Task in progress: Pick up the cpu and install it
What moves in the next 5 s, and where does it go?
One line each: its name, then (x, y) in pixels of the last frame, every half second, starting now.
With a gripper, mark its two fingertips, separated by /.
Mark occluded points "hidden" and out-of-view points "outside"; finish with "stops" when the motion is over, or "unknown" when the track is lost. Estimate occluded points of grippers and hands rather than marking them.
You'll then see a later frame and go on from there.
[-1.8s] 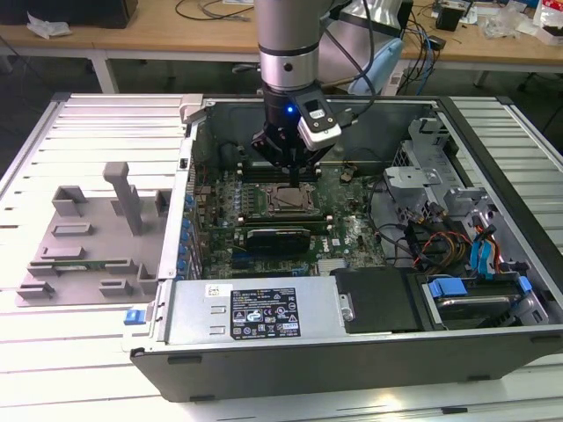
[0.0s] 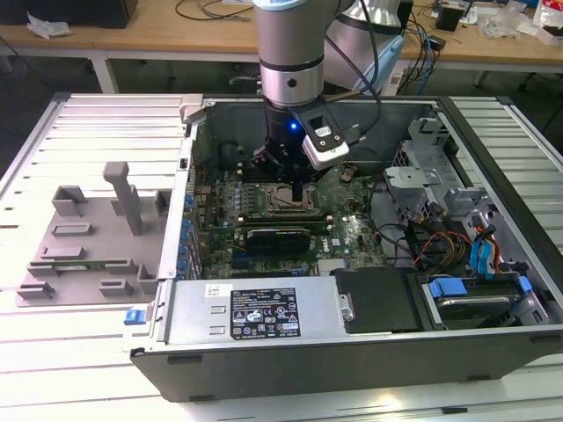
gripper: (299, 199)/(298, 199) (294, 200)/(294, 200) (291, 203)/(291, 203) (286, 207)/(286, 207) (286, 208)/(286, 208) (283, 209)/(283, 209) (277, 212)/(277, 212) stops

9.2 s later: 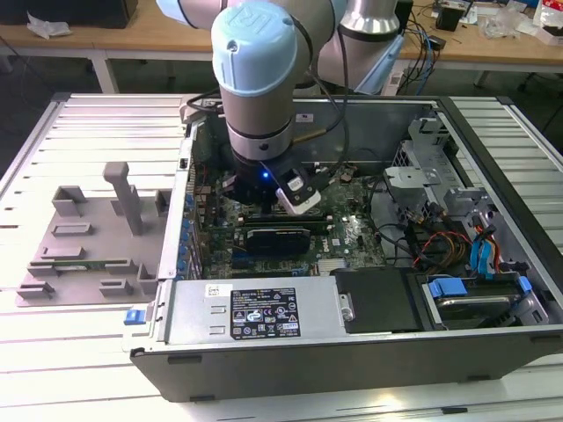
gripper: (269, 210)/(269, 210) (266, 211)/(266, 211) (264, 211)/(264, 211) (265, 201)/(264, 201) (266, 191)/(266, 191) (278, 192)/(278, 192) (285, 194)/(285, 194) (284, 202)/(283, 202) (277, 208)/(277, 208) (274, 212)/(274, 212) (271, 214)/(271, 214)

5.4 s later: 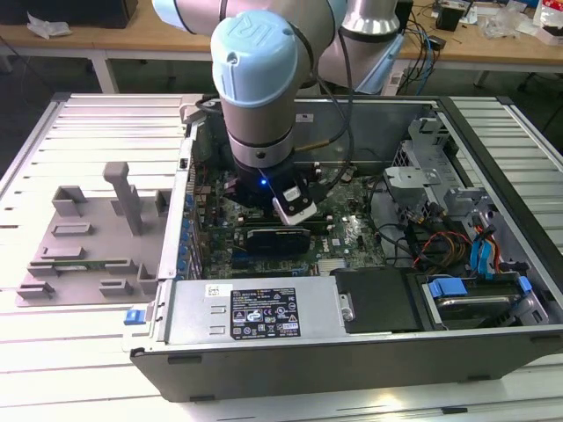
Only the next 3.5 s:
gripper: (270, 214)/(270, 214) (269, 214)/(269, 214) (265, 213)/(265, 213) (264, 213)/(264, 213) (265, 197)/(265, 197) (275, 192)/(275, 192) (287, 187)/(287, 187) (293, 191)/(293, 191)

